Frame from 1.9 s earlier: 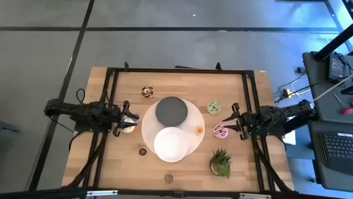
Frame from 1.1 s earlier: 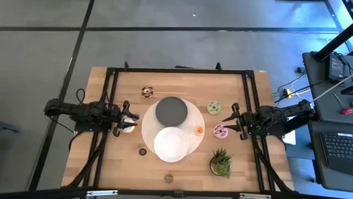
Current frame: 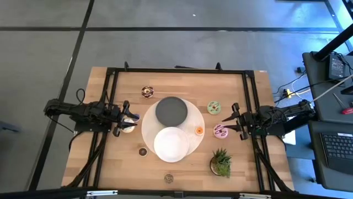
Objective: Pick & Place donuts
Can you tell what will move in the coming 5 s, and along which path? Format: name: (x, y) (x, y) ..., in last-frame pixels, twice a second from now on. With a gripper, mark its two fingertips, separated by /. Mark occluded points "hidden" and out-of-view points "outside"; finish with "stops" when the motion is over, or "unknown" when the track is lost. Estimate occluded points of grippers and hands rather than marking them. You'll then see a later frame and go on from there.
robot's left gripper: (139, 119)/(138, 125) (139, 119)/(138, 125) (139, 119)/(138, 125) (139, 119)/(138, 125) (140, 117)/(139, 122) (138, 112)/(137, 118) (138, 111)/(137, 118) (138, 106)/(137, 115) (140, 92)/(143, 98) (147, 89)/(151, 94) (150, 92)/(155, 96)
robot's right gripper: (224, 126)/(222, 122) (224, 126)/(222, 122) (224, 126)/(222, 122) (224, 126)/(222, 122) (224, 126)/(222, 122) (224, 126)/(222, 122) (224, 125)/(222, 121) (222, 112)/(222, 109) (223, 106)/(224, 103) stops

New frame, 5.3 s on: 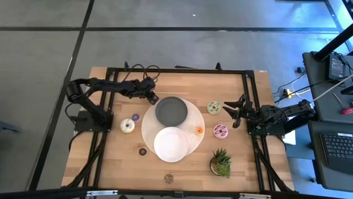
chocolate drizzled donut: (147, 92) (154, 90) (161, 91) (168, 100) (170, 103) stops
robot's left gripper: (149, 91)/(153, 95) (150, 93)/(152, 94) (168, 98)/(168, 99) (171, 107)/(171, 108) (172, 104)/(172, 106) (172, 104)/(173, 106) (174, 103)/(175, 108) (176, 102)/(176, 108) (174, 84)/(176, 91) (173, 83)/(175, 89) (176, 99)/(176, 106)

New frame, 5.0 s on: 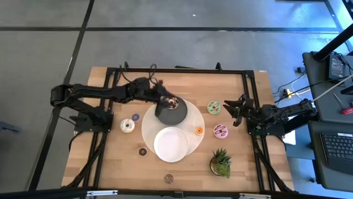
robot's left gripper: (176, 99)/(176, 106) (177, 121)/(174, 128) (177, 123)/(174, 130) (176, 123)/(173, 131) (165, 120)/(161, 127) (143, 113)/(146, 118) (129, 116)/(134, 120) (125, 119)/(130, 123) (124, 120)/(128, 124) (123, 120)/(128, 124) (124, 123)/(127, 126)

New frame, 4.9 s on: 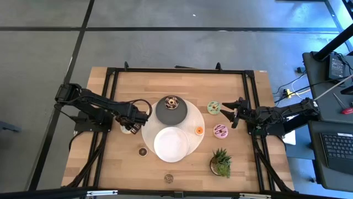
white sprinkled donut: (127, 127) (128, 127) (135, 125) (159, 119) (166, 117) (172, 116) stops
robot's left gripper: (123, 123)/(127, 126) (124, 125)/(125, 126) (133, 123)/(133, 123) (159, 117)/(159, 117) (169, 112)/(170, 112) (169, 113)/(169, 113) (170, 113)/(170, 113) (168, 111)/(170, 114) (165, 108)/(167, 111) (147, 105)/(150, 108) (130, 113)/(134, 115)

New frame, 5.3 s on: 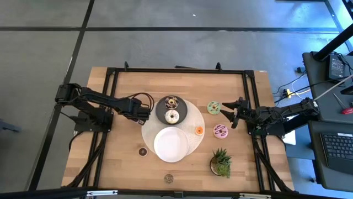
small purple donut: hidden hidden hidden hidden hidden hidden (145, 122) (153, 126) (164, 133) (168, 138) (172, 144)
robot's left gripper: (132, 114)/(135, 116) (134, 118)/(137, 120) (135, 121)/(138, 122) (138, 123)/(139, 123) (139, 123)/(139, 123) (140, 121)/(140, 121) (139, 120)/(139, 120) (149, 120)/(149, 120) (167, 132)/(167, 132) (172, 141)/(172, 141) (174, 142)/(174, 142)

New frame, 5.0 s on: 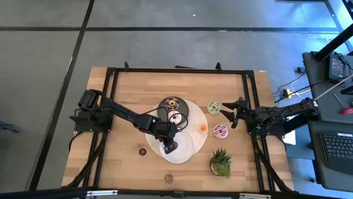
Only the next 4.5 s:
small orange donut: (203, 129) (203, 129) (203, 129) (203, 129) (203, 129) (203, 129) (203, 129) (203, 129) (197, 130) (187, 139)
robot's left gripper: (174, 142)/(174, 142) (173, 141)/(174, 141) (172, 143)/(173, 145) (168, 135)/(169, 137) (169, 127)/(169, 130) (164, 118)/(164, 121) stops
robot's right gripper: (220, 110)/(222, 104) (220, 110)/(222, 104) (220, 110)/(222, 104) (220, 110)/(222, 104) (219, 110)/(221, 103) (206, 124)/(208, 118) (203, 128)/(206, 123) (204, 128)/(205, 126) (196, 128)/(197, 127) (183, 140)/(183, 139)

